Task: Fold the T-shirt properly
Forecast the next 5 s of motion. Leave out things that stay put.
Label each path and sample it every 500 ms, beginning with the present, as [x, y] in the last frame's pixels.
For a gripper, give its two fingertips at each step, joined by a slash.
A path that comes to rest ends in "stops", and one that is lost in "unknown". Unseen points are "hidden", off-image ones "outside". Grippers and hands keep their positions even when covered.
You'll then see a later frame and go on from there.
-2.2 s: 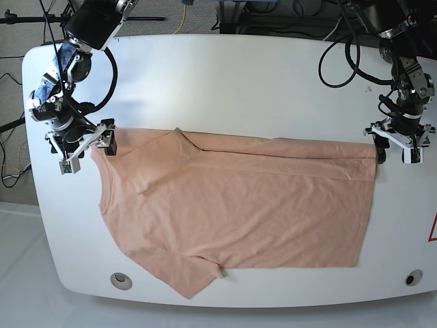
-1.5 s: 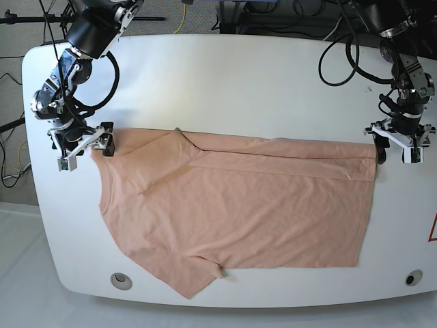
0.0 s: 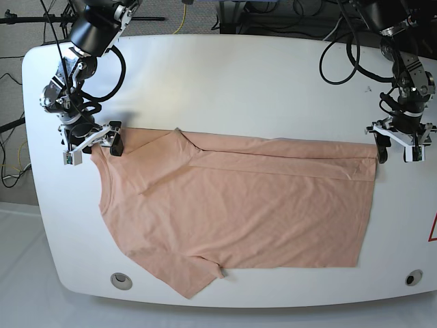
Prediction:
peach T-shirt: [230, 204] [230, 204] [230, 204] [231, 204] [231, 204] [231, 204] [231, 204] [231, 204] [232, 203] [233, 197] [234, 175]
robot's left gripper: [406, 161]/[384, 162] [406, 164]/[385, 165] [399, 159]/[379, 161] [395, 150]/[376, 152] [390, 152]/[371, 153] [388, 152]/[370, 154] [383, 155]/[370, 157] [376, 156]/[375, 156] [376, 154]/[375, 154] [377, 148]/[376, 148] [377, 115]/[376, 115]
robot's right gripper: [120, 154]/[95, 151] [113, 150]/[111, 150] [114, 149]/[113, 148] [114, 146]/[113, 146] [114, 146]/[113, 146] [115, 145]/[114, 145] [115, 145]/[114, 145] [115, 145]/[114, 145] [115, 144]/[114, 144] [114, 138]/[113, 138] [111, 110]/[110, 110]

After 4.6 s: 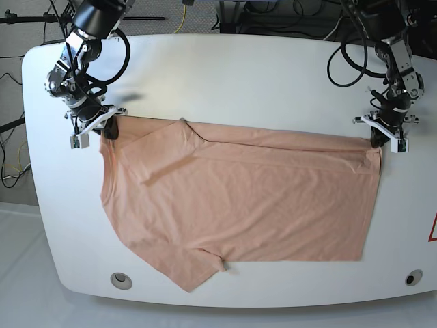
peach T-shirt: [233, 195] [234, 170] [235, 151] [234, 142] [234, 135] stops
robot's left gripper: [377, 143]/[376, 143] [378, 108]/[377, 108] [383, 82]/[383, 82] [381, 73]/[381, 73] [381, 70]/[380, 70] [382, 71]/[381, 70] [391, 73]/[376, 71] [401, 84]/[380, 81] [404, 103]/[383, 100] [401, 104]/[380, 101] [406, 119]/[384, 115]
robot's right gripper: [113, 133]/[113, 133] [111, 105]/[110, 105] [111, 90]/[110, 90] [109, 72]/[108, 72] [108, 70]/[107, 70] [108, 70]/[107, 70] [110, 67]/[106, 67] [113, 65]/[96, 67] [108, 66]/[89, 69] [98, 75]/[79, 78] [92, 93]/[72, 96]

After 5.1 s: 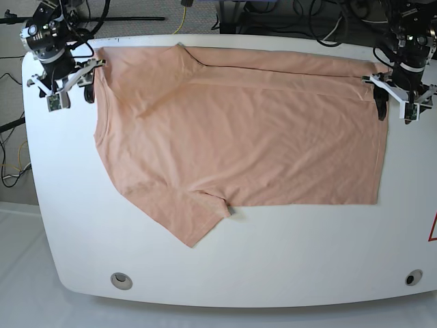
robot's left gripper: [406, 123]/[385, 119] [398, 157]/[376, 154] [383, 176]/[362, 174] [381, 178]/[360, 176] [382, 173]/[361, 172] [385, 170]/[365, 169] [382, 172]/[362, 171] [385, 173]/[365, 172] [384, 173]/[364, 173] [385, 172]/[365, 171] [387, 172]/[367, 171]
robot's right gripper: [90, 102]/[70, 105] [94, 161]/[74, 164] [109, 186]/[92, 187] [120, 205]/[104, 206] [118, 218]/[102, 217] [133, 212]/[117, 211] [148, 210]/[132, 211] [149, 207]/[137, 208] [159, 204]/[146, 205] [165, 202]/[151, 204] [164, 201]/[151, 203]

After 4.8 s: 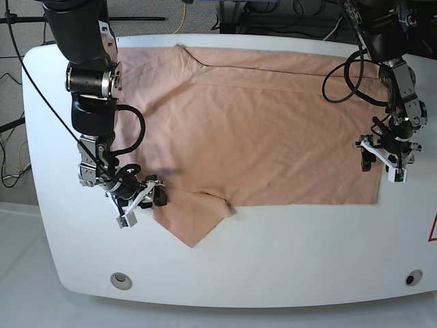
robot's left gripper: [387, 172]/[367, 171] [387, 172]/[367, 171] [387, 170]/[368, 169] [388, 170]/[368, 170] [386, 170]/[367, 171] [382, 174]/[363, 175] [379, 177]/[360, 177] [386, 177]/[368, 178] [386, 178]/[367, 179] [383, 177]/[370, 178] [379, 178]/[373, 178]
robot's right gripper: [163, 202]/[151, 203] [160, 202]/[155, 202] [161, 201]/[156, 201] [161, 200]/[157, 200] [161, 199]/[157, 200] [161, 199]/[157, 199] [161, 197]/[158, 197] stops

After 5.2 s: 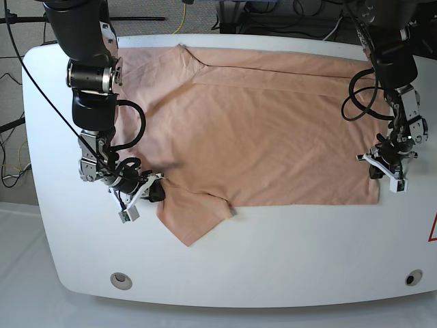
robot's left gripper: [376, 178]/[375, 178] [375, 182]/[375, 182] [382, 186]/[373, 186] [377, 189]/[375, 189] [382, 203]/[381, 203] [390, 195]/[382, 194] [398, 193]/[376, 193] [400, 190]/[376, 193] [397, 187]/[373, 190] [382, 187]/[359, 189] [379, 191]/[356, 194]
robot's right gripper: [161, 196]/[160, 196] [161, 196]/[160, 196] [161, 197]/[160, 197] [154, 209]/[153, 209] [151, 202]/[150, 203] stops

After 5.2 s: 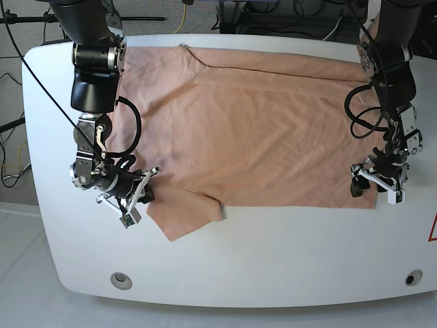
peach T-shirt: [236, 135] [236, 135] [236, 135] [236, 135] [236, 134] [236, 134] [238, 134] [238, 133] [237, 124] [236, 111] [237, 104]
robot's left gripper: [379, 191]/[357, 194] [379, 191]/[357, 194] [370, 192]/[361, 193] [367, 191]/[365, 191] [370, 191]/[369, 191] [367, 198]/[366, 198] [373, 205]/[372, 205] [380, 199]/[379, 199] [374, 183]/[374, 183] [378, 157]/[377, 157] [383, 148]/[382, 148]
robot's right gripper: [151, 199]/[151, 200] [151, 199]/[150, 199] [151, 199]/[150, 199] [151, 198]/[150, 198] [151, 198]/[150, 198] [150, 199]/[150, 199] [144, 208]/[144, 208] [137, 200]/[136, 201] [129, 185]/[128, 185] [124, 157]/[124, 158] [124, 137]/[123, 137]

